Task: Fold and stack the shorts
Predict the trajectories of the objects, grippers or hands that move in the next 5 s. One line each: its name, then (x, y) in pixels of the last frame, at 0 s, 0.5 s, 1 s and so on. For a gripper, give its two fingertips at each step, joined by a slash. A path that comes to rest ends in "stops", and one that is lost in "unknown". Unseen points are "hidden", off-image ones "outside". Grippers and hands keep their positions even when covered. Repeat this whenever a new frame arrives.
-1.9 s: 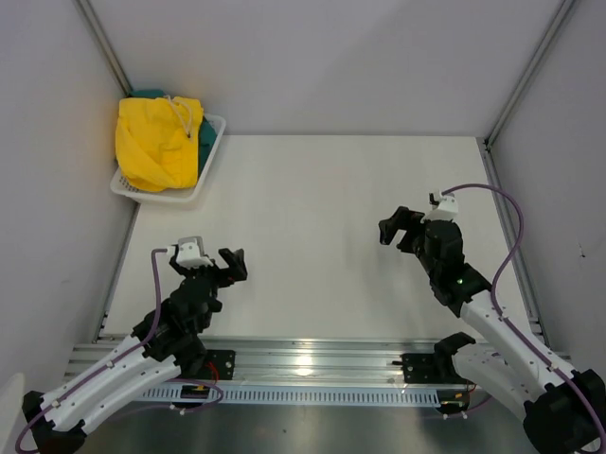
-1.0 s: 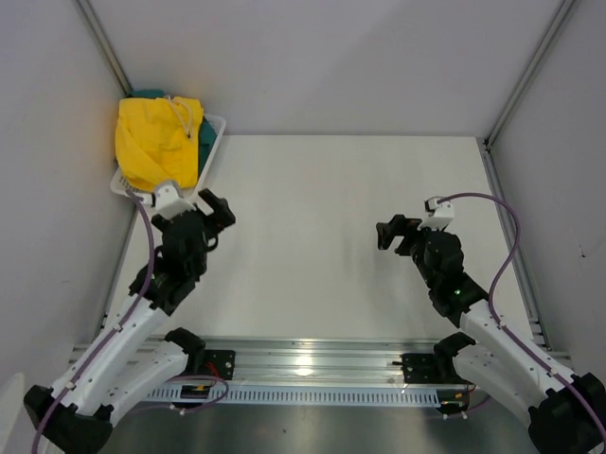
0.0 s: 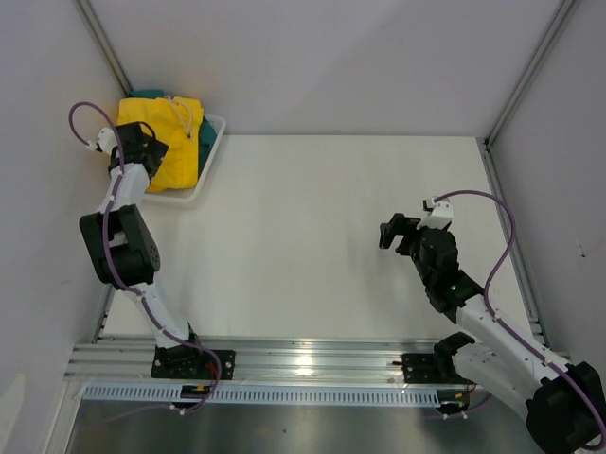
yellow shorts: (159, 142) (173, 154) (204, 180) (242, 234) (257, 272) (262, 287) (262, 287) (261, 287) (259, 287) (260, 282) (260, 279)
robot's left gripper: (148, 177)/(161, 152) (157, 167)/(157, 167) (159, 84)/(159, 84) (214, 133)/(214, 133) (267, 217)/(267, 217) (265, 215)/(265, 215) (260, 215)/(260, 215) (259, 215)/(259, 215) (240, 216)/(261, 205) (233, 208)/(258, 196) (225, 216)/(251, 203)
robot's right gripper: (383, 225)/(414, 227) (383, 224)/(414, 227) (383, 224)/(414, 227) (383, 224)/(400, 224) (352, 237)/(370, 227) (310, 274)/(326, 251) (288, 262)/(309, 232) (289, 249)/(301, 231) (304, 224)/(304, 224) (328, 201)/(342, 190) (301, 222)/(312, 219)

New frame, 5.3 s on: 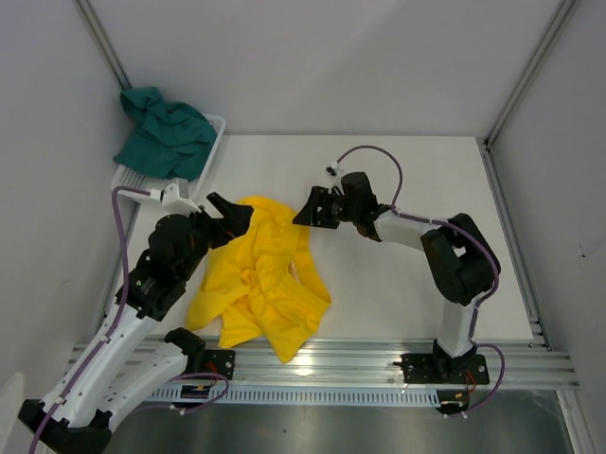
yellow shorts: (260, 279) (260, 279) (265, 269) (265, 267) (265, 265) (265, 265) (267, 264) (277, 258) (291, 248) (337, 233) (364, 240)
robot's left gripper: (223, 219)/(250, 207) (223, 225)/(252, 215) (265, 240)/(296, 243) (293, 258)/(322, 270) (316, 254)/(342, 266) (317, 273)/(333, 283) (328, 291)/(342, 302) (330, 302)/(334, 305) (332, 282)/(332, 282) (308, 243)/(308, 243) (264, 196)/(264, 196)
robot's right gripper: (293, 221)/(307, 223) (287, 213)/(298, 219) (292, 199)/(292, 199) (298, 197)/(298, 197) (299, 198)/(299, 198) (301, 198)/(301, 198) (304, 197)/(304, 197) (306, 195)/(306, 195) (342, 180)/(342, 180) (429, 122)/(429, 122) (485, 138)/(485, 138)

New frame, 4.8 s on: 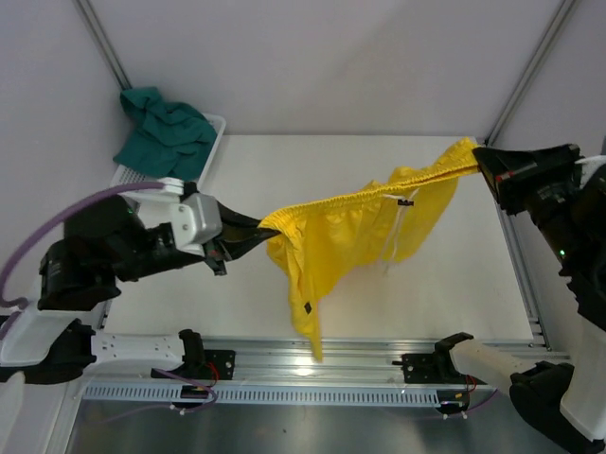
yellow shorts: (358, 226) (371, 258) (343, 194) (376, 244) (379, 252) (356, 221) (346, 206) stops
robot's left gripper: (280, 226)/(280, 226) (298, 203)/(298, 203) (283, 186)/(283, 186) (290, 207)/(290, 207) (297, 184)/(297, 184) (237, 169)/(261, 163) (228, 155)/(258, 148) (242, 168)/(269, 160) (237, 171)/(263, 161) (240, 171)/(265, 161) (240, 177)/(264, 167)
robot's right gripper: (478, 147)/(478, 147) (448, 128)/(448, 128) (465, 119)/(465, 119) (521, 138)/(521, 138) (419, 126)/(419, 126) (334, 88)/(347, 112) (353, 105)/(374, 122) (334, 233)/(359, 230) (354, 261)/(380, 259) (348, 282)/(368, 288) (347, 286)/(363, 293)

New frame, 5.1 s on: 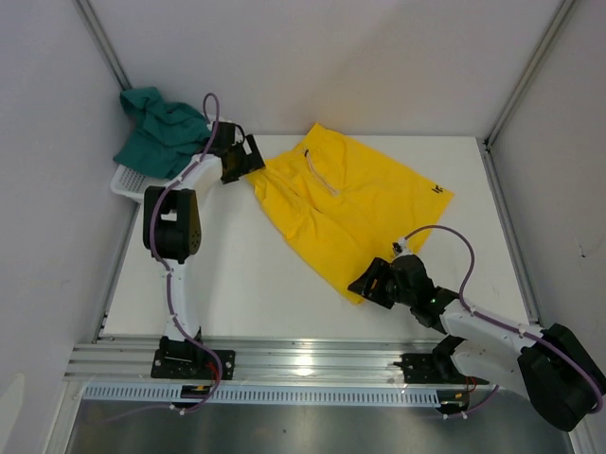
yellow shorts: (346, 206) (346, 207) (346, 208) (348, 216) (350, 225) (350, 227) (350, 230) (349, 233) stops
robot's left gripper: (239, 178)/(264, 167) (242, 178)/(263, 165) (256, 172)/(257, 172) (252, 179)/(254, 177) (240, 184)/(259, 169) (245, 181)/(264, 166) (248, 173)/(266, 160) stops
robot's right gripper: (349, 286)/(363, 293) (352, 280)/(361, 284) (354, 283)/(354, 283) (332, 317)/(332, 317) (324, 337)/(325, 336) (330, 325)/(340, 319) (346, 314)/(353, 314) (326, 317)/(326, 317) (307, 363)/(319, 342) (315, 344)/(329, 327) (334, 326)/(347, 320)

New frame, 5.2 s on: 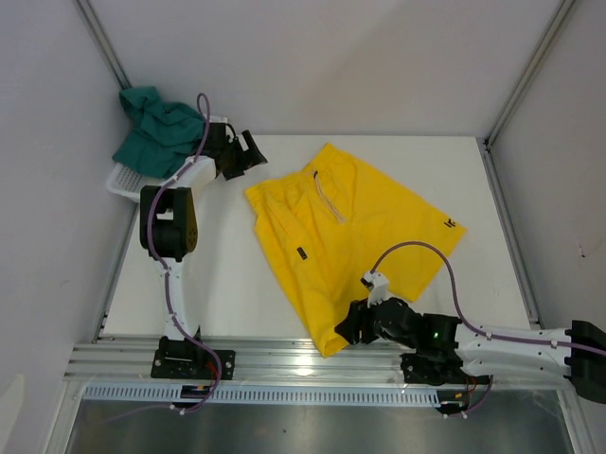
yellow shorts: (347, 237) (346, 242) (345, 248) (345, 248) (345, 248) (346, 247) (348, 247) (350, 247) (353, 246) (359, 243) (363, 239)
robot's left gripper: (246, 173)/(267, 162) (245, 174)/(267, 163) (245, 175)/(266, 164) (245, 176)/(266, 165) (244, 176)/(266, 166) (244, 180)/(266, 170) (249, 198)/(268, 190) (253, 201)/(267, 196) (253, 207)/(267, 202) (261, 214)/(261, 214) (258, 215)/(258, 215)
robot's right gripper: (336, 328)/(348, 323) (326, 339)/(326, 339) (298, 360)/(304, 352) (301, 350)/(315, 334) (297, 358)/(310, 343) (295, 351)/(295, 350) (326, 329)/(326, 329) (339, 331)/(339, 331) (341, 329)/(341, 329) (350, 321)/(350, 321) (385, 280)/(385, 280)

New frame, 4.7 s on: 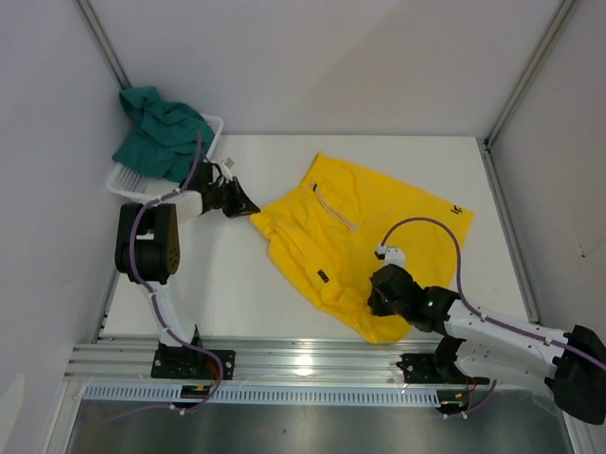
yellow shorts: (365, 240) (362, 237) (360, 234) (360, 234) (360, 234) (364, 234) (366, 234) (366, 233) (355, 226) (343, 220) (302, 205)
robot's left gripper: (259, 211)/(259, 211) (255, 228)/(255, 228) (257, 237)/(268, 228) (249, 240)/(263, 232) (250, 247)/(264, 239) (262, 247)/(271, 242) (270, 245)/(275, 241) (268, 247)/(274, 244) (280, 252)/(282, 251) (272, 215)/(272, 215) (229, 148)/(229, 148)
robot's right gripper: (370, 301)/(370, 301) (400, 259)/(400, 259) (421, 250)/(421, 250) (423, 251)/(423, 251) (421, 251)/(421, 251) (420, 251)/(420, 251) (421, 251)/(421, 251) (421, 251)/(421, 251) (421, 251)/(421, 251) (423, 248)/(423, 248) (424, 223)/(424, 223)

